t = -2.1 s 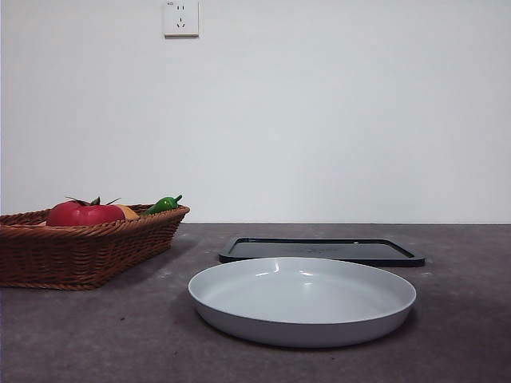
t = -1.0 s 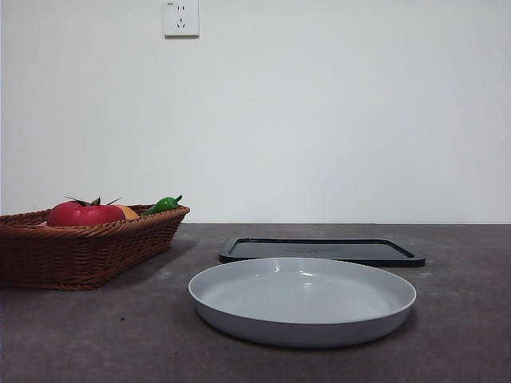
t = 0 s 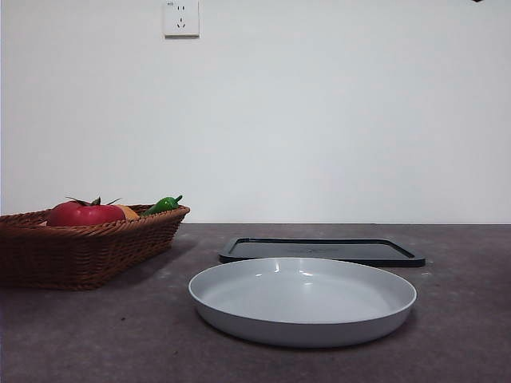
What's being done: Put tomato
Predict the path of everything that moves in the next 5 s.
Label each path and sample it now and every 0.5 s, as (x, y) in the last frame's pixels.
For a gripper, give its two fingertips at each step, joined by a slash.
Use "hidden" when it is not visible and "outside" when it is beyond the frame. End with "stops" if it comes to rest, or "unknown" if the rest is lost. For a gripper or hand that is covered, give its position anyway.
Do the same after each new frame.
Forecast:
red tomato: (85, 232) (85, 232) (85, 232) (85, 232) (85, 232) (85, 232) (85, 232) (89, 218) (136, 133) (222, 118) (280, 190)
left gripper: outside outside (55, 51)/(5, 70) (96, 127)/(45, 144) (116, 180)/(68, 190) (121, 206)/(73, 209) (120, 226)/(69, 229) (118, 211)/(78, 215) (162, 123)/(119, 134) (249, 101)/(206, 120) (310, 175)/(265, 190)
right gripper: (469, 0)/(477, 1) (447, 0)/(483, 29) stops

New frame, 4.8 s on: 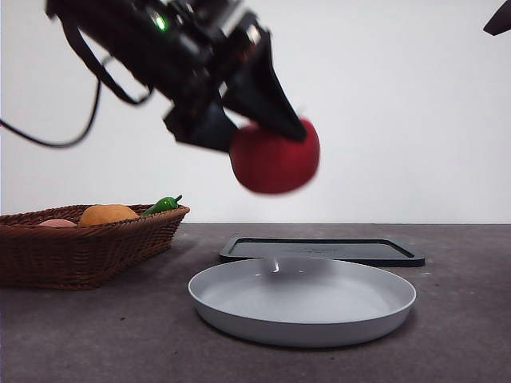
red tomato: (275, 155) (289, 250) (294, 264) (292, 263) (296, 263) (294, 263) (293, 263) (293, 263) (294, 263) (292, 241) (301, 187)
left gripper: (304, 138)/(259, 157) (320, 238)/(276, 244) (329, 246)/(279, 254) (304, 143)/(251, 168) (170, 14)/(120, 69) (117, 4)/(70, 69) (96, 0)/(51, 69) stops
right gripper: (448, 0)/(485, 32) (448, 0)/(485, 32) (448, 0)/(485, 32) (448, 0)/(485, 32) (447, 0)/(484, 31) (413, 0)/(452, 55) (326, 66)/(372, 119) (270, 188)/(328, 207) (258, 241)/(322, 244) (255, 243)/(314, 236) (272, 190)/(318, 186)

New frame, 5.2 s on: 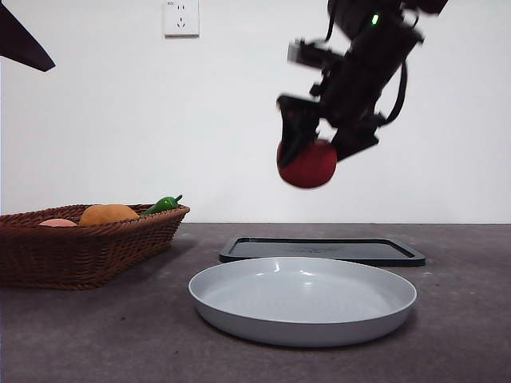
red tomato: (307, 164) (317, 230) stops
left gripper: (97, 0)/(54, 68) (97, 0)/(53, 68) (97, 0)/(53, 69) (97, 0)/(53, 69) (97, 0)/(53, 68) (97, 0)/(53, 66) (73, 21)/(65, 32) (72, 22)/(65, 30) outside outside outside
right gripper: (281, 166)/(323, 164) (293, 234)/(334, 233) (293, 207)/(342, 212) (324, 63)/(378, 85) (383, 0)/(428, 30) (432, 0)/(469, 30) (450, 1)/(460, 11) stops

